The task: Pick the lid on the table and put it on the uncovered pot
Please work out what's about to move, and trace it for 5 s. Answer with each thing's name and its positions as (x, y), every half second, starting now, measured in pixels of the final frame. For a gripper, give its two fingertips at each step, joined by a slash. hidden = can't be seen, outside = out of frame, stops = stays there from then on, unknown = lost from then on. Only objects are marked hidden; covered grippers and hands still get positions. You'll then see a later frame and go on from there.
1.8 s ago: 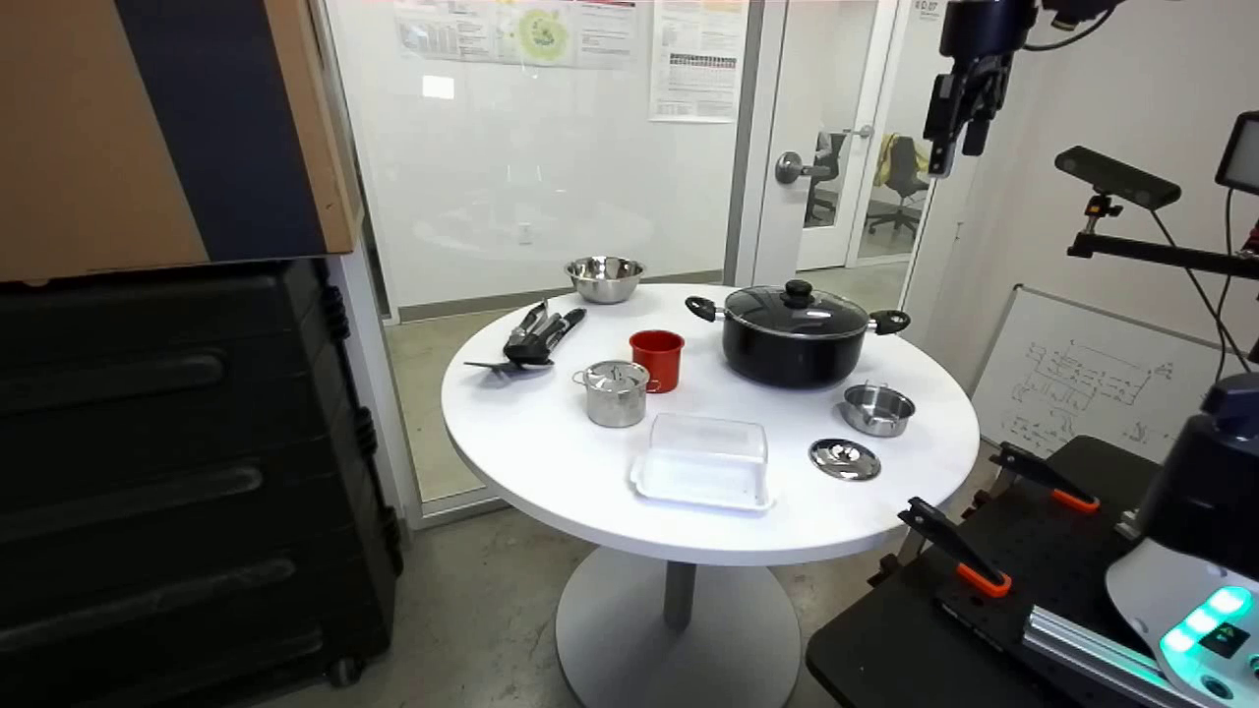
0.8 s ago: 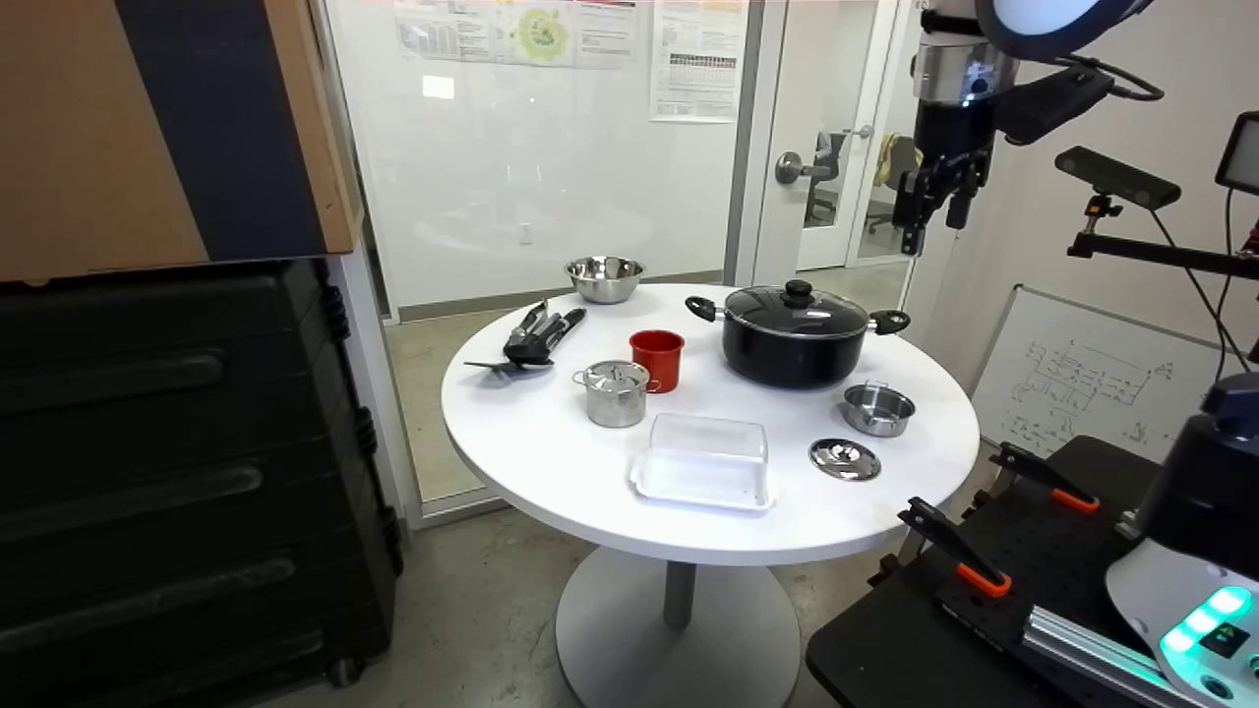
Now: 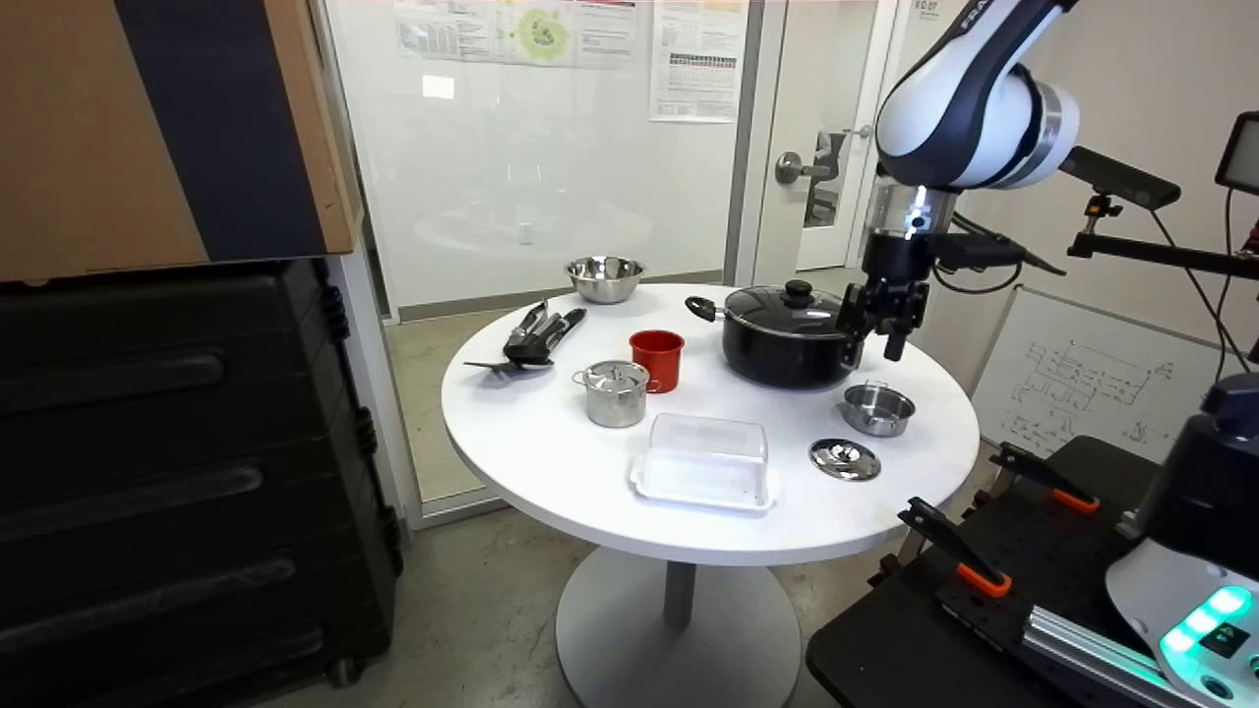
small round steel lid: (844, 458) (844, 458) (844, 458) (844, 458) (844, 458) (844, 458) (840, 455) (828, 435) (826, 387) (869, 386) (894, 388)
gripper: (889, 359)/(849, 368) (888, 424)/(849, 432) (881, 427)/(840, 436) (879, 434)/(838, 444) (871, 438)/(835, 448) (862, 450)/(841, 456) (852, 450)/(844, 453) (838, 432)/(830, 435) (834, 379)/(826, 380) (882, 376)/(874, 376) (908, 381)/(899, 381)

